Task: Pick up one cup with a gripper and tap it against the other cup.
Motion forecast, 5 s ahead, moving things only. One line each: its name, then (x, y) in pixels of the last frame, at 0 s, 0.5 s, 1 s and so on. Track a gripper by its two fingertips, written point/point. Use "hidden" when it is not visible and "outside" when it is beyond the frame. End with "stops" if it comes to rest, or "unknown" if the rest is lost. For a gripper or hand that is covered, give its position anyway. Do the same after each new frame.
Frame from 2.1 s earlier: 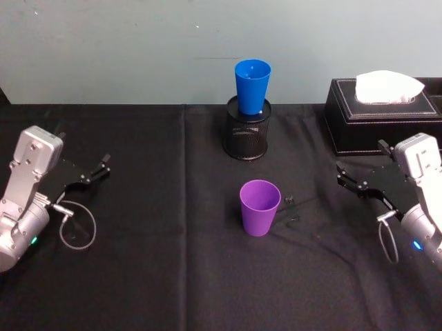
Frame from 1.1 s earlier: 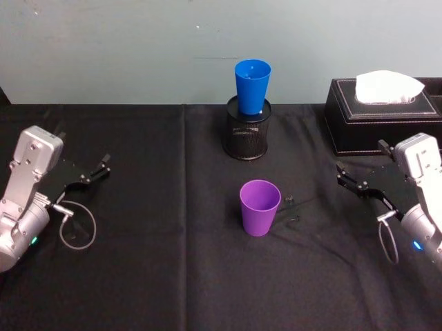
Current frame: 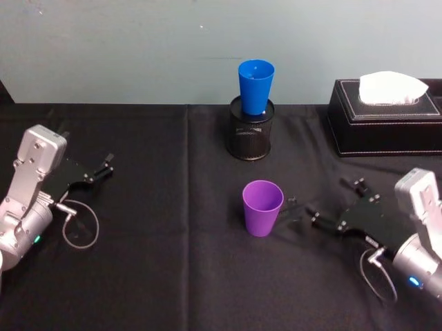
purple cup: (262, 206) (262, 206) (261, 205) (257, 202) (256, 205) (256, 205) (257, 204) (259, 202) (260, 199) (266, 176) (267, 161)
right gripper: (308, 208)/(343, 181) (276, 223)/(304, 191) (265, 220)/(292, 189) (256, 217)/(282, 186) (248, 217)/(273, 184) (240, 212)/(264, 181) (240, 210)/(265, 181) (240, 207)/(266, 181) (241, 204)/(268, 177) (247, 181)/(273, 154) (247, 165)/(275, 140)

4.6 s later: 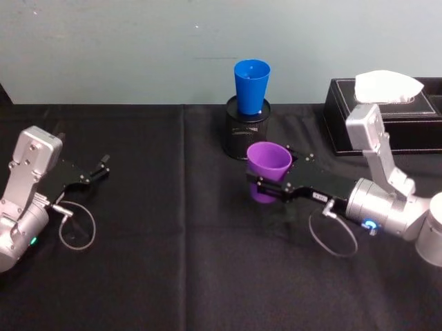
purple cup: (267, 170) (267, 159) (267, 147) (267, 142) stops
right gripper: (248, 175)/(275, 149) (247, 163)/(275, 137) (247, 150)/(275, 125) (247, 146)/(275, 121) stops

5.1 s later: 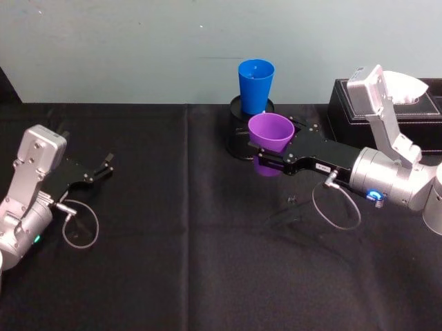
purple cup: (270, 142) (270, 142) (270, 142) (269, 142) (264, 126) (264, 109) (258, 107) (255, 104) (254, 100) (255, 96) (258, 91)
right gripper: (250, 146)/(278, 121) (250, 146)/(278, 121) (250, 146)/(278, 121) (249, 145)/(278, 121) (244, 128)/(273, 106) (244, 110)/(274, 90) (239, 107)/(269, 87) (236, 105)/(266, 84) (234, 102)/(264, 80) (235, 97)/(265, 77) (238, 91)/(269, 72)

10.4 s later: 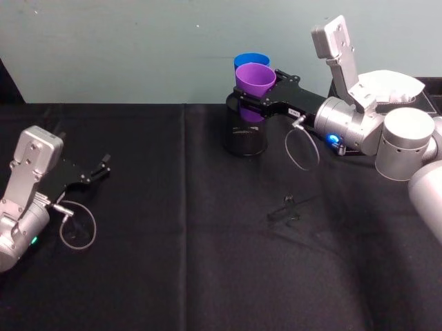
purple cup: (254, 90) (253, 98) (251, 106) (250, 113) (254, 141) (260, 166) (260, 185) (259, 195) (258, 197) stops
right gripper: (234, 90)/(264, 71) (233, 99)/(263, 78) (232, 107)/(262, 86) (231, 115)/(260, 93) (234, 143)/(264, 119) (240, 170)/(269, 145) (240, 190)/(269, 164) (240, 199)/(268, 174) (238, 201)/(267, 176) (237, 202)/(266, 177) (235, 203)/(266, 176)

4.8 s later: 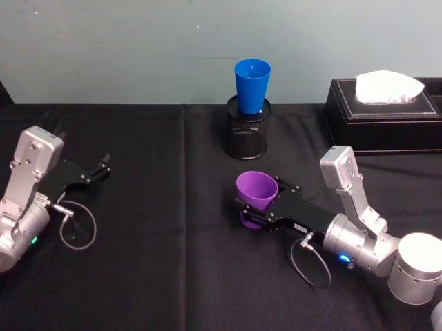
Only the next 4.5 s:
right gripper: (235, 202)/(264, 177) (235, 205)/(267, 174) (234, 204)/(267, 173) (237, 171)/(269, 141) (277, 146)/(318, 125) (290, 158)/(332, 139) stops

